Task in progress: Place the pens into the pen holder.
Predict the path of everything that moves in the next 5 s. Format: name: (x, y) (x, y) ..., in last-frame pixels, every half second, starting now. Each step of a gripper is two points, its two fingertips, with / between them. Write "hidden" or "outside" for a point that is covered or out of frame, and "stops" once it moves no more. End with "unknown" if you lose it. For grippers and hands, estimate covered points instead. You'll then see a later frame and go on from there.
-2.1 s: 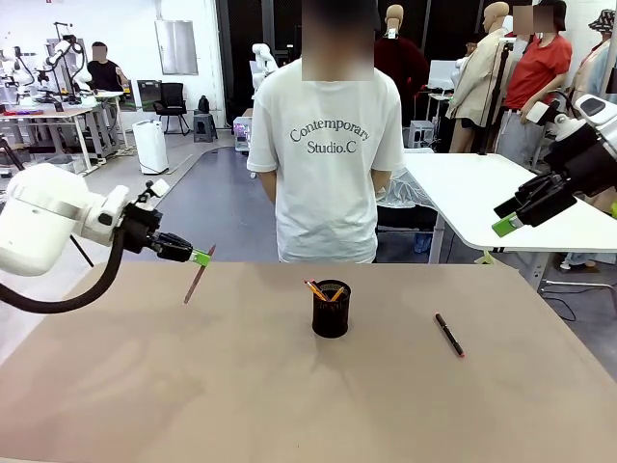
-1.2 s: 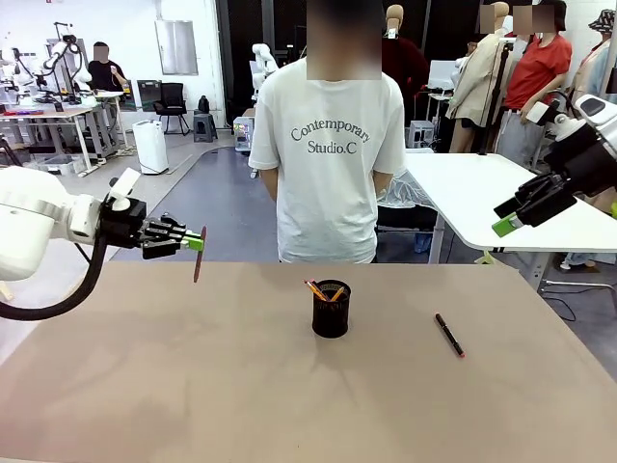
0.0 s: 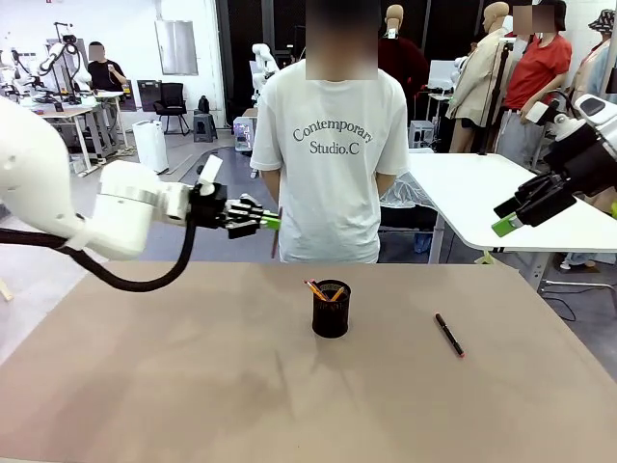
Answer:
dark pink pen: (277, 232) (296, 235) (316, 237) (332, 247) (333, 277) (326, 301) stops
robot's left gripper: (280, 225)/(280, 222) (323, 225)/(323, 222) (329, 230)/(330, 227) (332, 238)/(334, 235) (341, 257)/(343, 252) (335, 255)/(342, 240) (325, 257)/(337, 232) (311, 252)/(319, 227) (251, 257)/(258, 235) (199, 269)/(206, 246) (199, 272)/(206, 248)

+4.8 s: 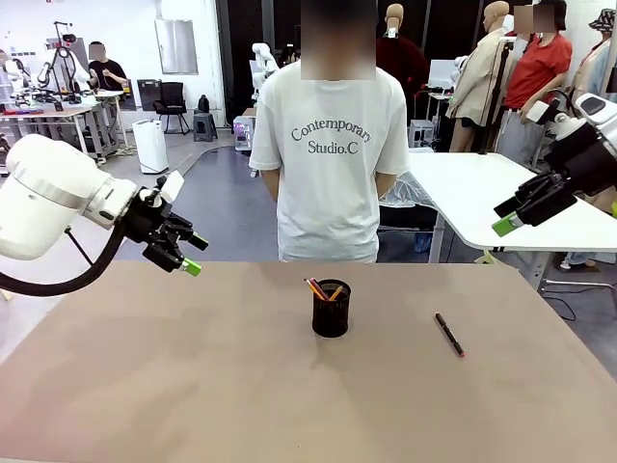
robot's right gripper: (498, 215)/(496, 231) (498, 215)/(496, 231) (498, 215)/(496, 231) (498, 215)/(496, 231) (498, 215)/(496, 231) (470, 247)/(460, 258) (467, 267)/(444, 284) (483, 290)/(456, 308) (487, 295)/(459, 313) (490, 301)/(457, 315) (480, 300)/(441, 306)

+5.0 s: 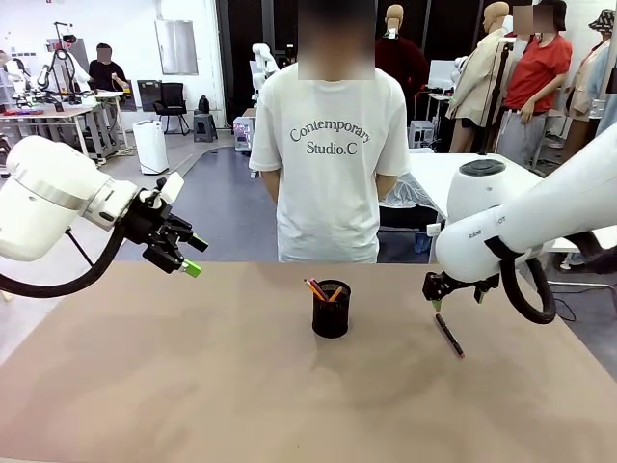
robot's right gripper: (480, 300)/(441, 306) (470, 319)/(431, 322) (465, 320)/(427, 322) (459, 315)/(423, 318) (457, 317)/(424, 319) (450, 319)/(434, 320) (444, 325)/(444, 325) (443, 320)/(443, 320) (444, 322)/(444, 322) (443, 322)/(443, 322) (448, 322)/(437, 323)

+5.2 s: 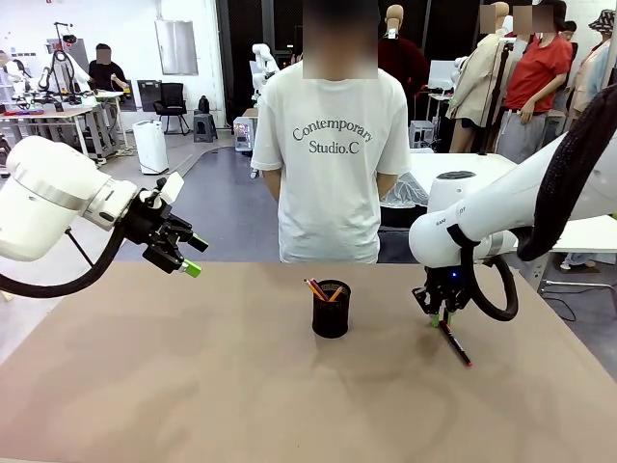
black marker with red ends: (456, 343) (454, 346) (425, 322) (384, 281) (386, 265) (393, 265) (376, 263) (351, 263) (339, 271) (333, 281) (329, 295)
robot's right gripper: (448, 322)/(437, 324) (444, 326)/(439, 326) (428, 318)/(424, 318) (381, 263)/(377, 261) (375, 238)/(374, 237) (380, 239)/(380, 239) (372, 239)/(372, 239) (343, 233)/(343, 234) (334, 245)/(335, 247) (331, 242)/(332, 245) (333, 232)/(337, 242)

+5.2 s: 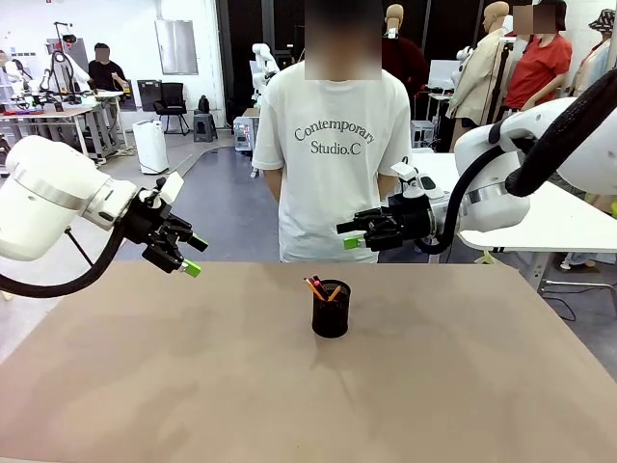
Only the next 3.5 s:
robot's right gripper: (338, 230)/(344, 243) (360, 225)/(371, 238) (383, 232)/(395, 243) (384, 233)/(396, 245) (411, 216)/(418, 235) (440, 209)/(448, 229) (448, 219)/(458, 236) (447, 223)/(458, 238)

